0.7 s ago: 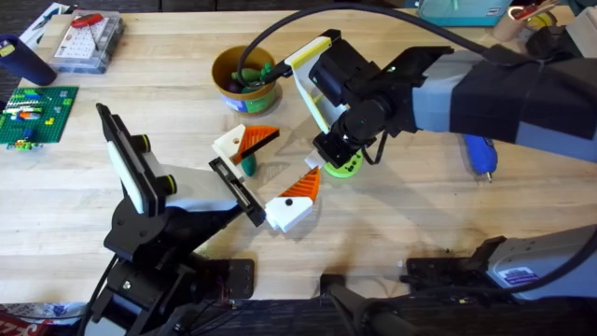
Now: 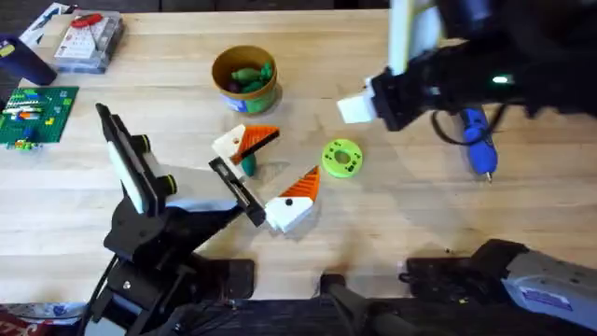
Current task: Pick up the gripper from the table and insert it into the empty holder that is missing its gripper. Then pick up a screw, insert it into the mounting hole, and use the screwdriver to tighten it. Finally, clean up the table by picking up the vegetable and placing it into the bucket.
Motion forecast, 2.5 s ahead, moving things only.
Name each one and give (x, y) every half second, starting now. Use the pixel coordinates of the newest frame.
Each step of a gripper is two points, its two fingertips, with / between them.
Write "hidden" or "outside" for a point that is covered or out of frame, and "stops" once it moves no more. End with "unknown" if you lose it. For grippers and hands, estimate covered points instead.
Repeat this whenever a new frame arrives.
right gripper: (354, 112)/(388, 79) (347, 137)/(380, 103) (341, 163)/(373, 128) (337, 172)/(366, 139) (334, 170)/(362, 138) (337, 167)/(357, 143)

